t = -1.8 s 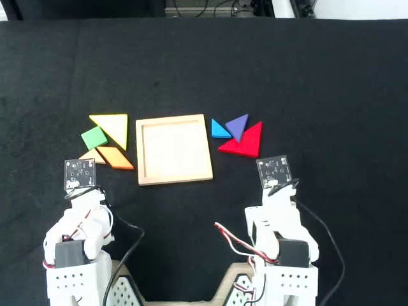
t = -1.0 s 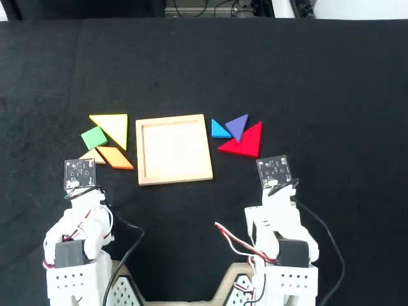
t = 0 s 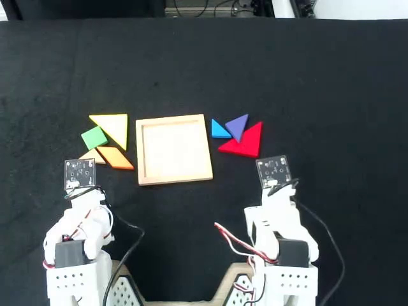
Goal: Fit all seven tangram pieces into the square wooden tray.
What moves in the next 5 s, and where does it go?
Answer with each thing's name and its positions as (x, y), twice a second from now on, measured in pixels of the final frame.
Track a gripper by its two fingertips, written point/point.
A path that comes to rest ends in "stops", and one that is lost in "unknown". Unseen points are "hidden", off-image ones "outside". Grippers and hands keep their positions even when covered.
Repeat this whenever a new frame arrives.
large red triangle: (245, 142) (245, 142) (245, 142) (245, 142) (245, 142) (245, 142) (245, 144) (241, 153) (238, 161) (237, 164) (237, 165)
left gripper: (88, 177)/(83, 177) (119, 178)/(113, 177) (109, 171)/(98, 171) (102, 165)/(86, 166) (100, 163)/(87, 164) (103, 164)/(90, 164) stops
right gripper: (265, 173)/(270, 173) (262, 171)/(268, 170) (261, 173)/(267, 171) (256, 166)/(262, 162) (240, 143)/(246, 133) (243, 148)/(248, 133) (246, 153)/(250, 134) (248, 158)/(251, 138) (250, 163)/(251, 143) (243, 171)/(244, 148) (238, 180)/(240, 153)

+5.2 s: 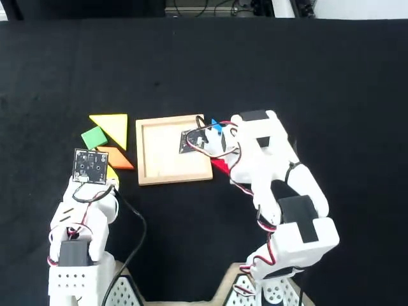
large red triangle: (237, 166) (238, 171) (238, 173) (238, 173) (238, 175) hidden hidden hidden (233, 175) (226, 174) (224, 172)
square wooden tray: (174, 150) (174, 150) (174, 150) (174, 150) (174, 150) (174, 150) (174, 150) (174, 150) (170, 152) (164, 156) (164, 156)
right gripper: (238, 180)/(240, 154) (240, 185)/(241, 161) (243, 185)/(244, 162) (240, 187)/(241, 163) (242, 189)/(242, 163) (240, 190)/(241, 166) (239, 190)/(240, 166) (238, 190)/(240, 166) (234, 188)/(234, 162) (232, 184)/(229, 158) (235, 179)/(232, 155)

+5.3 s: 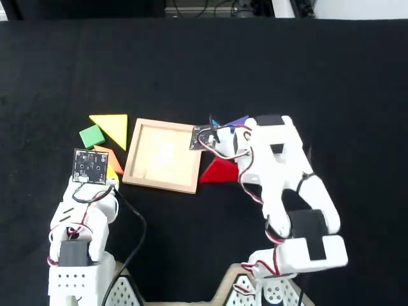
large red triangle: (223, 171) (224, 173) (224, 174) (223, 170) (207, 164) (191, 157) (175, 150) (167, 163) (162, 169) (162, 171) (164, 173)
left gripper: (107, 164)/(93, 164) (107, 164)/(93, 164) (107, 164)/(93, 164) (107, 164)/(93, 164) (99, 164)/(85, 165) (90, 164)/(76, 166) (82, 164)/(68, 166) stops
right gripper: (237, 177)/(233, 154) (229, 182)/(227, 159) (228, 180)/(226, 161) (226, 178)/(223, 157) (208, 171)/(207, 151) (191, 163)/(191, 146) (174, 156)/(175, 140) (164, 169)/(166, 151) (159, 176)/(162, 156) (158, 178)/(162, 158) (160, 179)/(165, 159)

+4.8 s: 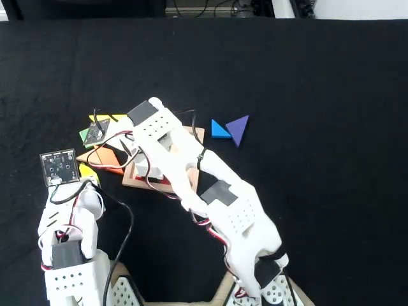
large red triangle: (164, 173) (165, 173) (165, 173) (166, 170) (166, 170) (163, 172) (163, 172) (162, 174) (160, 175) (160, 173) (168, 163)
square wooden tray: (164, 158) (164, 158) (164, 158) (164, 158) (164, 158) (164, 158) (164, 158) (164, 158) (164, 159) (165, 158) (175, 149)
right gripper: (159, 179)/(164, 159) (162, 179)/(167, 159) (164, 175)/(169, 154) (170, 161)/(174, 145) (180, 157)/(184, 144) (177, 162)/(180, 149) (171, 154)/(175, 142) (168, 152)/(172, 140) (178, 156)/(182, 143) (190, 148)/(193, 136) (200, 140)/(204, 128)

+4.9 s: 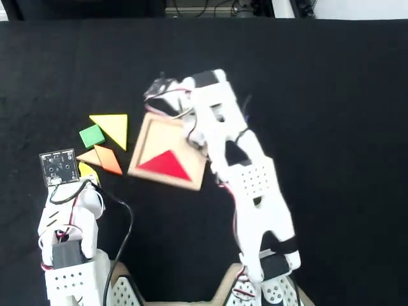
large red triangle: (166, 166) (178, 153) (178, 153) (178, 153) (178, 153) (178, 156) (178, 172) (178, 178) stops
square wooden tray: (172, 151) (185, 140) (185, 140) (185, 140) (185, 140) (184, 143) (181, 157) (179, 162) stops
left gripper: (81, 163)/(68, 166) (81, 163)/(68, 166) (81, 163)/(68, 166) (81, 162)/(68, 166) (80, 162)/(68, 166) (80, 162)/(68, 166) (80, 162)/(68, 166) (86, 163)/(70, 166) (96, 165)/(74, 166) (106, 156)/(84, 153) (117, 139)/(99, 131)
right gripper: (198, 143)/(202, 131) (207, 130)/(210, 119) (191, 120)/(194, 109) (187, 118)/(189, 106) (185, 116)/(188, 106) (184, 119)/(186, 108) (169, 130)/(172, 120) (181, 130)/(184, 121) (209, 122)/(215, 114) (225, 124)/(232, 117) (232, 133)/(240, 128)

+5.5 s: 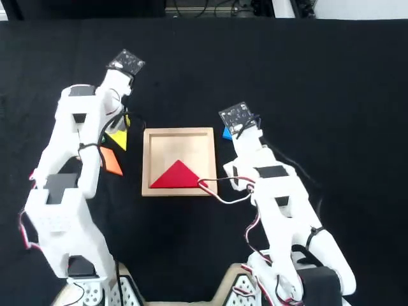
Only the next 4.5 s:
large yellow triangle: (114, 127) (114, 127) (114, 127) (115, 128) (116, 136) (118, 143) (120, 149) stops
green square: (92, 136) (92, 136) (92, 136) (92, 136) hidden hidden hidden (76, 152) stops
small light orange triangle: (91, 157) (91, 157) (91, 157) (91, 157) hidden hidden (87, 164) stops
left gripper: (127, 122)/(113, 110) (120, 118)/(107, 107) (112, 113)/(101, 104) (107, 113)/(97, 104) (113, 133)/(105, 115) (119, 152)/(113, 126) (125, 165)/(120, 134) (120, 158)/(117, 131) stops

